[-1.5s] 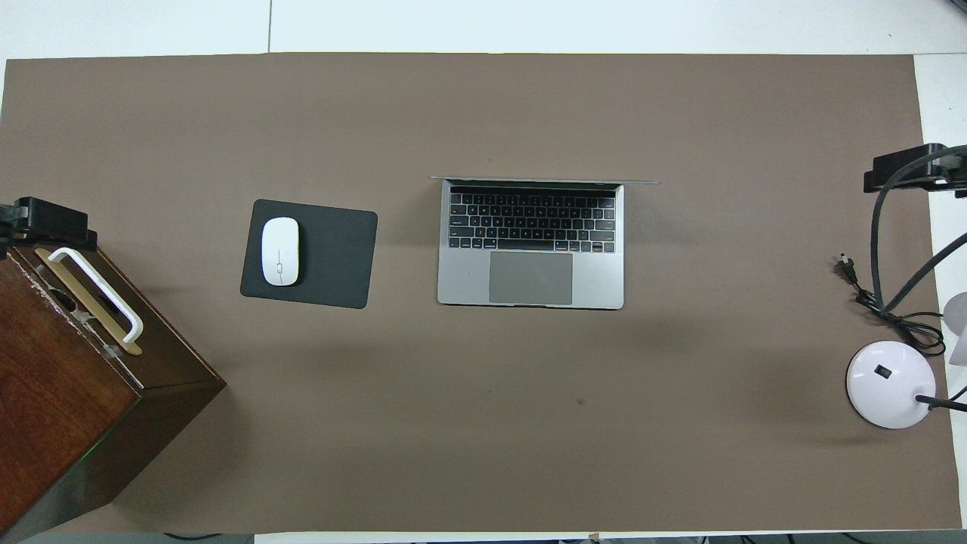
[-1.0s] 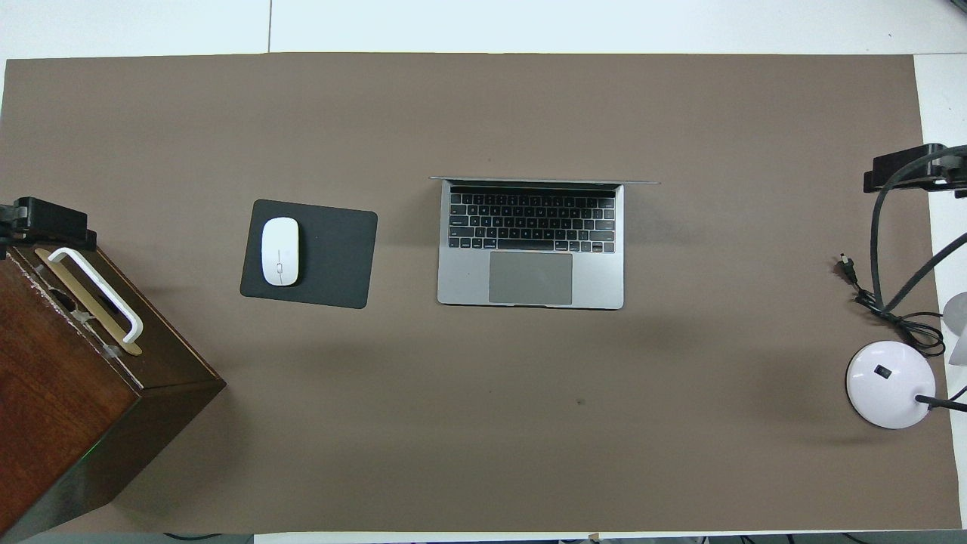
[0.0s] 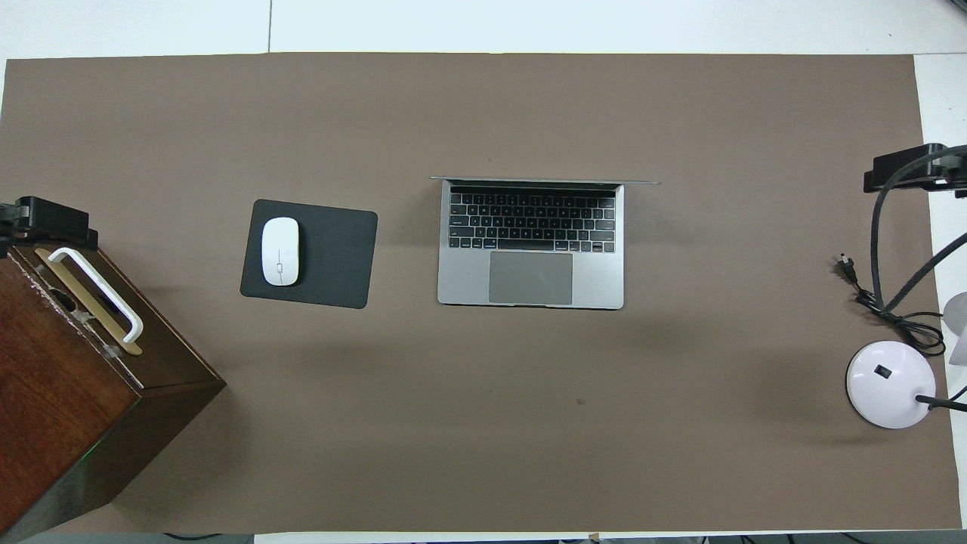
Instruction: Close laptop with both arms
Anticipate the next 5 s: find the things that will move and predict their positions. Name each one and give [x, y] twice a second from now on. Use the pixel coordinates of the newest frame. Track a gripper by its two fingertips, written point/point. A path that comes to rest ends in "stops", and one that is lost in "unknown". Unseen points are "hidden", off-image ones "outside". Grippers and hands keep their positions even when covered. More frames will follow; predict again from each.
robot's left gripper: [85, 240]/[0, 249] [76, 228]/outside [115, 207]/[81, 210] [159, 212]/[158, 212] [251, 232]/[250, 232] [337, 255]/[336, 255] [375, 276]/[374, 276] [413, 277]/[412, 277] [426, 278]/[426, 278] [438, 282]/[438, 282] [446, 283]/[445, 282]
robot's right gripper: [958, 185]/[871, 181] outside/[882, 181] [887, 204]/[809, 176] [686, 239]/[631, 174] [593, 256]/[555, 188] [588, 227]/[557, 162] [574, 223]/[544, 160] [573, 223]/[545, 160] [561, 219]/[538, 154] [543, 220]/[528, 153] [546, 220]/[533, 155]

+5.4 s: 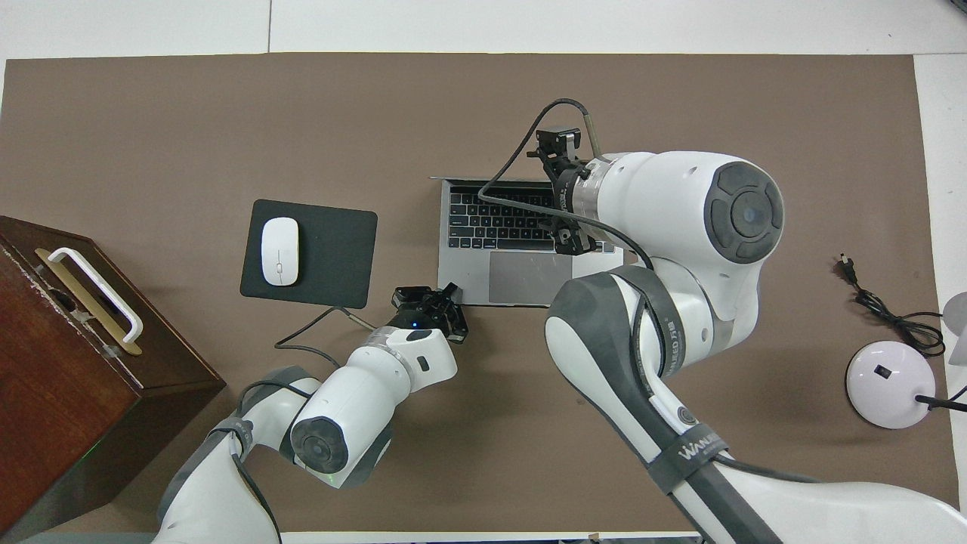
robot's right gripper: [546, 220]/[534, 157] [540, 217]/[531, 154] [528, 224]/[520, 162] [530, 238]/[522, 178] [525, 264]/[516, 205] [524, 286]/[512, 228] [528, 298]/[513, 242] [533, 308]/[518, 255] [533, 305]/[520, 253] [532, 305]/[519, 253] [529, 326]/[512, 270]

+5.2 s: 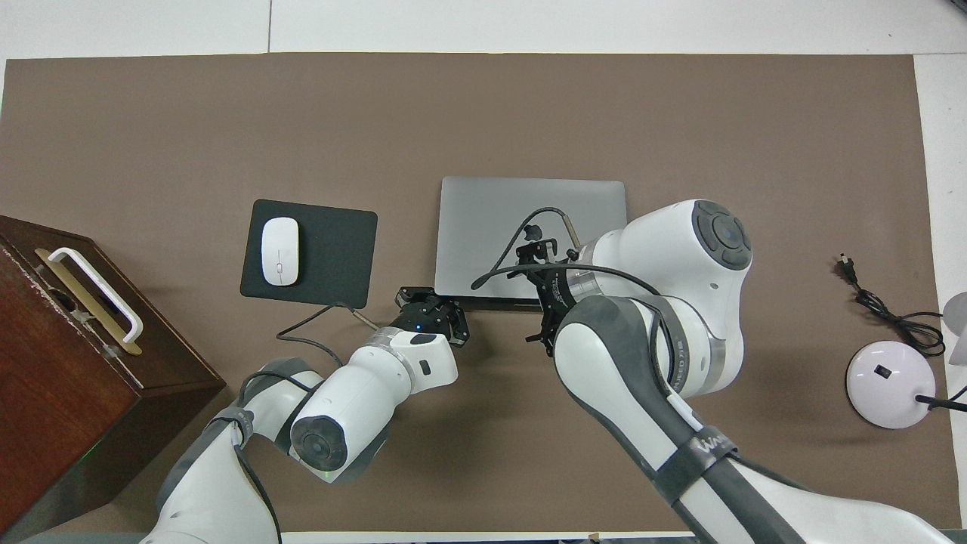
robot's left gripper: [455, 288]/[455, 288] [455, 288]/[454, 288] [452, 288]/[451, 288] [442, 288]/[441, 288] [422, 292]/[421, 292] [406, 290]/[406, 290] [407, 268]/[407, 268] [370, 229]/[369, 229] [283, 209]/[282, 209] [184, 212]/[183, 212] [68, 230]/[67, 230]
robot's right gripper: [532, 335]/[514, 278] [607, 349]/[578, 293] [777, 352]/[720, 301] [923, 290]/[836, 262] outside/[920, 186] [965, 188]/[874, 189] [928, 247]/[844, 243] [925, 263]/[841, 259] [925, 271]/[841, 266] [918, 268]/[835, 264] [910, 271]/[829, 267]

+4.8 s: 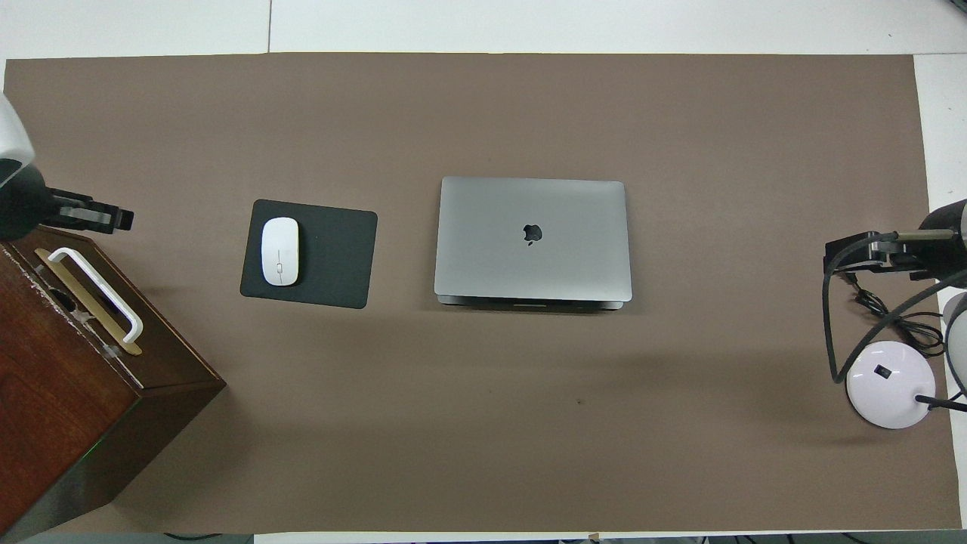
robot's left gripper: [100, 223]/[99, 223] [22, 242]/[21, 241] [16, 241]/outside [40, 234]/outside [85, 223]/[2, 226] [70, 224]/outside [72, 228]/outside stops
robot's right gripper: [910, 270]/[829, 266] [912, 272]/[830, 268] [912, 268]/[830, 264] [912, 257]/[829, 253] [926, 239]/[841, 235] [959, 229]/[871, 226] [959, 228]/[871, 225] [933, 221]/[844, 220] [926, 216]/[836, 216] [935, 215]/[842, 215] [918, 198]/[830, 198]

